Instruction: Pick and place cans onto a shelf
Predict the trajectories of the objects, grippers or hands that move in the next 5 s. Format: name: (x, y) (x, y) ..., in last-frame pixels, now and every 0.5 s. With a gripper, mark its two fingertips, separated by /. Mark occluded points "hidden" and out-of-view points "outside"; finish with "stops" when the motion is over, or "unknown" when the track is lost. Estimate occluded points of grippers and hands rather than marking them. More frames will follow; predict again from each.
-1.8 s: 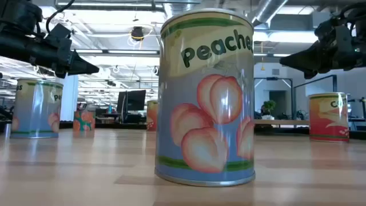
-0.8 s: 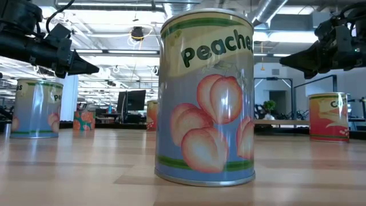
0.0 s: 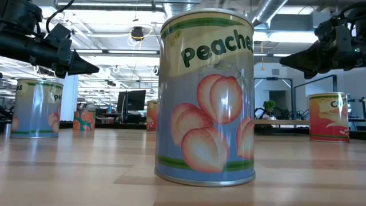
red and yellow corn can: (157, 116) (157, 116) (157, 116) (157, 116) (157, 116) (157, 116) (157, 116) (157, 116) (157, 116) (157, 116) (160, 83)
robot's left gripper: (99, 72)/(99, 72) (99, 70)/(99, 70) (102, 54)/(102, 54) (109, 59)/(109, 59) (119, 62)/(119, 62) (139, 57)/(139, 57) (158, 72)/(158, 72) (154, 81)/(154, 81) (160, 99)/(161, 101) (157, 105)/(157, 107) (157, 73)/(157, 73)

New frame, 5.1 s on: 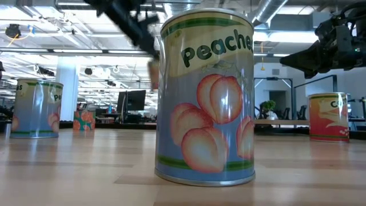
robot's left gripper: (162, 56)/(162, 56) (202, 33)/(202, 33) (228, 73)/(228, 73) (235, 79)/(235, 79) (233, 90)/(233, 90) (235, 91)/(236, 91) (233, 61)/(236, 61) (238, 46)/(238, 46) (231, 41)/(231, 41) (186, 27)/(186, 27) (158, 45)/(158, 45)

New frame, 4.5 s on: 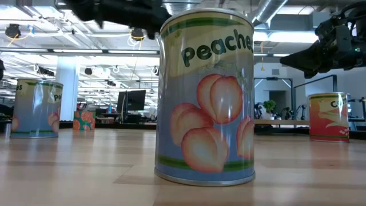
red and yellow corn can: (329, 117) (329, 117) (329, 117) (329, 117) (329, 117) (329, 117) (324, 117) (319, 116) (315, 116) hidden hidden
robot's left gripper: (186, 27)/(186, 27) (158, 45)/(158, 45) (140, 35)/(140, 35) (122, 42)/(122, 42) (120, 44)/(120, 44) (120, 39)/(120, 39) (121, 38)/(121, 38) (121, 38)/(121, 38) (122, 39)/(122, 39) (122, 36)/(122, 36) (122, 35)/(122, 35)
robot's right gripper: (281, 61)/(280, 62) (280, 62)/(280, 63) (280, 59)/(280, 60) (282, 53)/(282, 53) (283, 45)/(283, 45) (291, 62)/(290, 62) (320, 82)/(320, 83) (322, 100)/(322, 99) (300, 79)/(300, 79) (231, 69)/(231, 69) (222, 86)/(222, 86)

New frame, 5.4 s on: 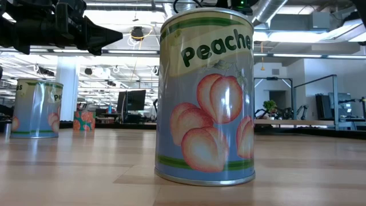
robot's right gripper: (221, 86)/(221, 86) (220, 87)/(220, 86) (225, 57)/(225, 57) (248, 91)/(248, 90) (238, 106)/(239, 106) (228, 102)/(228, 102) (228, 97)/(229, 97) (233, 94)/(233, 94) (228, 90)/(228, 90) (230, 73)/(230, 73) (240, 55)/(240, 55)

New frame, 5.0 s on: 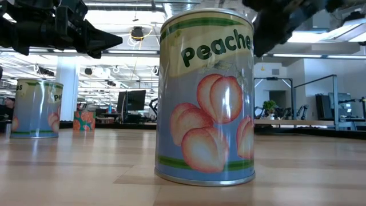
blue peaches can: (206, 98) (206, 98) (206, 98) (207, 100) (220, 83) (244, 69) (251, 91) (244, 97) (238, 102) (235, 104) (236, 105)
robot's left gripper: (122, 40)/(122, 40) (122, 44)/(122, 44) (120, 52)/(120, 52) (120, 53)/(120, 53) (120, 53)/(120, 53) (121, 50)/(121, 50) (122, 47)/(122, 47) stops
robot's right gripper: (240, 55)/(240, 55) (256, 15)/(244, 23) outside/(232, 12) (248, 39)/(239, 41) (241, 25)/(241, 25) (249, 52)/(249, 52) (241, 77)/(241, 77) (235, 92)/(235, 92) stops

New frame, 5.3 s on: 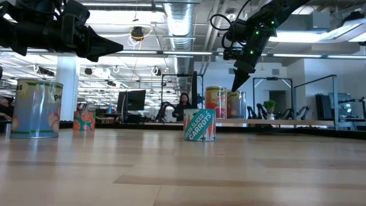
blue peaches can: (37, 109) (37, 109) (37, 109) (37, 109) (37, 109) (37, 109) (49, 103) (69, 93) (155, 102) (192, 110) (197, 112)
robot's left gripper: (123, 48)/(123, 48) (123, 48)/(123, 48) (123, 36)/(123, 36) (120, 34)/(120, 34) (98, 54)/(98, 54) (52, 67)/(44, 64) (40, 85)/(31, 87) (49, 69)/(49, 69) (147, 69)/(147, 69) (191, 81)/(191, 81) (207, 75)/(206, 74)
robot's right gripper: (233, 91)/(233, 91) (233, 75)/(234, 75) (236, 68)/(236, 68) (234, 51)/(234, 51) (241, 55)/(241, 55) (241, 56)/(241, 56) (241, 57)/(241, 57) (242, 57)/(241, 57) stops

